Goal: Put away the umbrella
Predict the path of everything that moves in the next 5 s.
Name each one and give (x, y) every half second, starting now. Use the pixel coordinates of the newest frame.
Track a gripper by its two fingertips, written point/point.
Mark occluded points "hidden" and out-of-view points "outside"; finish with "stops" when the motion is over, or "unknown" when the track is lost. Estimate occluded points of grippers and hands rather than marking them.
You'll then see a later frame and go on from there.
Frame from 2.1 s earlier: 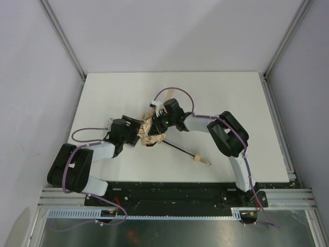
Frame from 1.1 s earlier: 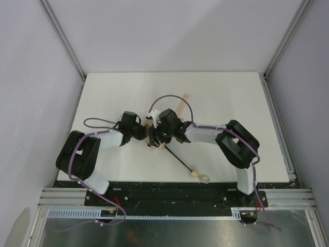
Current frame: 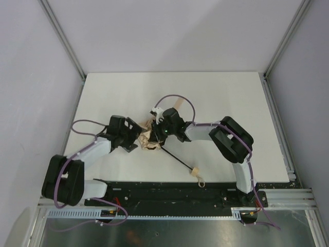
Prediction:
robot's left gripper: (138, 145)/(146, 131) (145, 144)/(153, 131) (151, 138)/(152, 135) (151, 139)/(154, 134) (149, 140)/(152, 135) (149, 138)/(152, 134) (140, 138)/(149, 126) (136, 143)/(144, 130) (141, 136)/(146, 124) (145, 130)/(146, 127) (146, 131)/(148, 127)
robot's right gripper: (150, 141)/(151, 139) (152, 143)/(153, 142) (154, 141)/(155, 141) (156, 136)/(164, 130) (149, 147)/(156, 138) (154, 140)/(157, 136) (152, 134)/(152, 134) (150, 134)/(150, 134) (150, 134)/(150, 134) (151, 132)/(151, 132) (147, 142)/(156, 133)

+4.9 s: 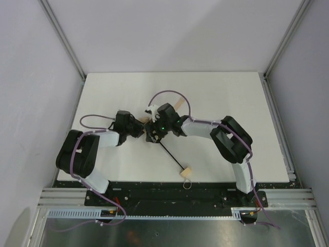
beige and black folding umbrella: (159, 134) (163, 135) (162, 135) (161, 134) (161, 134) (162, 136) (162, 138) (164, 140) (163, 139) (163, 137) (165, 139)
robot's left gripper: (146, 130)/(148, 126) (145, 133)/(148, 129) (145, 133)/(149, 127) (140, 137)/(149, 124) (142, 137)/(150, 124) (148, 129)/(150, 126) (149, 133)/(151, 129) (148, 136)/(151, 132) (144, 135)/(150, 129) (143, 134)/(153, 123) (150, 134)/(156, 127)
robot's right gripper: (147, 140)/(156, 133) (152, 138)/(155, 135) (153, 138)/(156, 136) (153, 137)/(155, 136) (154, 138)/(156, 137) (155, 137)/(157, 137) (155, 134)/(163, 129) (149, 144)/(156, 136) (151, 139)/(154, 136) (152, 136)/(155, 135) (155, 138)/(157, 137)

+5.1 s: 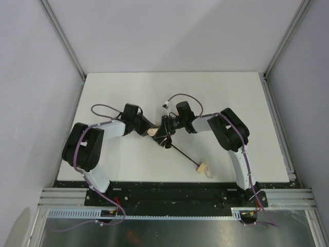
robot's left gripper: (153, 131)/(156, 128) (152, 133)/(155, 129) (151, 136)/(154, 132) (150, 135)/(153, 131) (143, 137)/(154, 126) (149, 137)/(156, 130) (154, 133)/(156, 130) (155, 137)/(159, 134) (153, 135)/(157, 131) (148, 137)/(158, 128) (156, 134)/(157, 132)
robot's right gripper: (155, 138)/(157, 138) (154, 136)/(162, 132) (150, 143)/(159, 134) (155, 137)/(156, 135) (153, 136)/(155, 134) (154, 138)/(156, 138) (154, 137)/(159, 136) (157, 145)/(165, 138) (158, 140)/(162, 137) (154, 140)/(157, 138) (156, 140)/(159, 140)

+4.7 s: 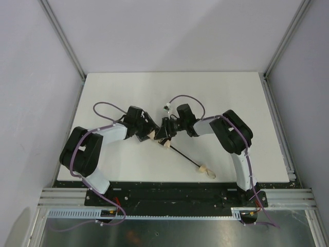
beige and black folding umbrella: (166, 142) (165, 143) (164, 144) (165, 144) (166, 143) (165, 143) (164, 141) (166, 133) (166, 117) (166, 110) (166, 107)
robot's left gripper: (151, 137)/(160, 129) (156, 135)/(159, 132) (156, 137)/(159, 134) (151, 139)/(160, 130) (153, 138)/(161, 130) (154, 136)/(159, 131) (154, 136)/(158, 131) (158, 124)/(160, 120) (159, 105)/(160, 102) (159, 100)/(159, 97) (161, 100)/(160, 97)
robot's right gripper: (155, 139)/(158, 139) (155, 139)/(162, 139) (156, 147)/(166, 139) (159, 141)/(162, 139) (157, 141)/(159, 141) (157, 141)/(160, 140) (164, 135)/(173, 136) (178, 128)/(186, 137) (166, 134)/(169, 146) (164, 132)/(163, 145) (177, 116)/(174, 128)

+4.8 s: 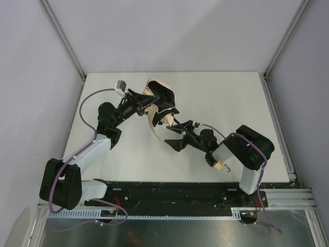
beige and black folding umbrella: (166, 110) (165, 101) (167, 97) (171, 97) (172, 101) (174, 120) (173, 131) (170, 142) (167, 155) (164, 165) (161, 165)
robot's left gripper: (160, 100)/(159, 96) (159, 90)/(157, 89) (162, 84)/(158, 83) (166, 83)/(162, 82) (167, 85)/(163, 84) (169, 112)/(167, 109) (164, 121)/(165, 118) (162, 129)/(165, 125) (158, 146)/(161, 142) (155, 154)/(159, 150) (153, 154)/(157, 150)
robot's right gripper: (167, 126)/(165, 139) (171, 117)/(167, 129) (163, 119)/(157, 134) (158, 125)/(153, 137) (159, 124)/(159, 124) (182, 101)/(182, 101) (177, 107)/(177, 107) (164, 123)/(164, 123) (156, 143)/(156, 143) (151, 151)/(151, 151) (146, 152)/(146, 152)

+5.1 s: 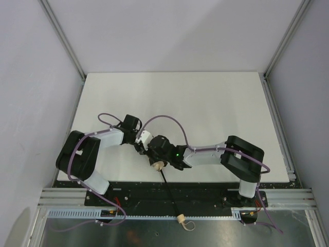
beige and black folding umbrella: (160, 165) (159, 164) (157, 163) (158, 156) (148, 123) (141, 99) (154, 126) (161, 131) (169, 139) (167, 140) (183, 123)
robot's left gripper: (154, 154)/(158, 150) (153, 152)/(157, 149) (151, 151)/(155, 147) (153, 146)/(157, 143) (146, 132)/(150, 129) (135, 81)/(141, 82) (149, 125)/(154, 126) (164, 123)/(167, 125) (173, 135)/(173, 138) (170, 126)/(170, 133) (157, 117)/(160, 119)
robot's right gripper: (145, 153)/(145, 153) (143, 154)/(143, 153) (140, 155)/(142, 152) (142, 169)/(144, 165) (147, 150)/(155, 138) (183, 125)/(195, 120) (185, 132)/(196, 128) (173, 149)/(182, 142) (168, 148)/(172, 139) (163, 143)/(164, 140) (175, 124)/(178, 124)

